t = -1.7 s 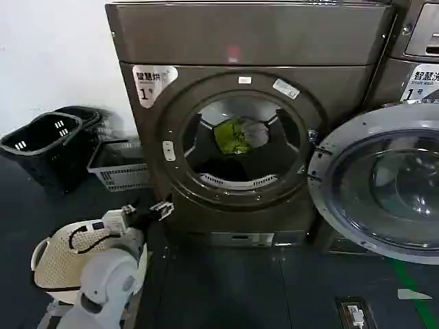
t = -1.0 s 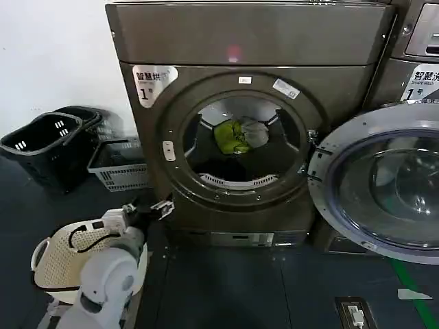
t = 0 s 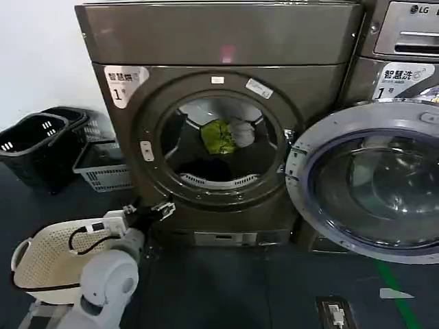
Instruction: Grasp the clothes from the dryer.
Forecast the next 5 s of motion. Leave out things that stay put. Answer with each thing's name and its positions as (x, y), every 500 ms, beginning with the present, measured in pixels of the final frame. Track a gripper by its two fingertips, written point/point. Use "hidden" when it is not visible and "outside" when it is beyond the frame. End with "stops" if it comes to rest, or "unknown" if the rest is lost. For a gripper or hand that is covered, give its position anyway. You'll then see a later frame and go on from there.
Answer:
black and blue garment: (204, 171) (195, 171) (186, 171) (180, 170) (180, 171) (178, 174) (178, 179) (178, 185) (177, 192) stops
robot's left gripper: (147, 197)/(172, 194) (147, 197)/(172, 194) (147, 197)/(172, 194) (149, 197)/(173, 194) (152, 194)/(176, 191) (156, 189)/(180, 187) (157, 187)/(181, 185) (158, 187)/(182, 184) (164, 183)/(188, 182) (176, 165)/(198, 164) (184, 150)/(204, 148)

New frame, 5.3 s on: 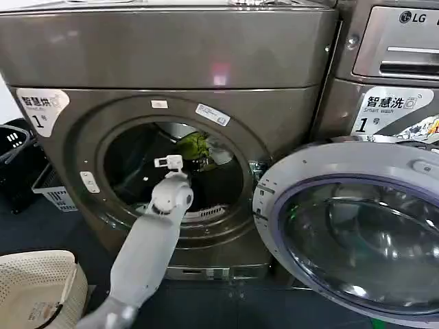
black and blue garment: (176, 195) (176, 195) (176, 195) (176, 195) (175, 196) (174, 196) (175, 195) (176, 195) (185, 193) (200, 183) (204, 171)
robot's left gripper: (186, 146)/(206, 145) (190, 149)/(208, 150) (205, 155)/(219, 165) (204, 176)/(210, 193) (189, 194)/(187, 212) (181, 210)/(181, 210) (182, 208)/(182, 208) (188, 206)/(188, 206) (201, 199)/(201, 199) (217, 173)/(217, 173) (210, 146)/(210, 146)

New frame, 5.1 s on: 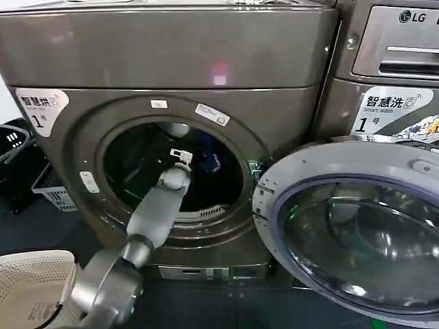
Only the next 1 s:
black and blue garment: (204, 169) (193, 158) (192, 158)
robot's left gripper: (207, 142)/(207, 142) (191, 136)/(191, 136) (186, 136)/(186, 136)

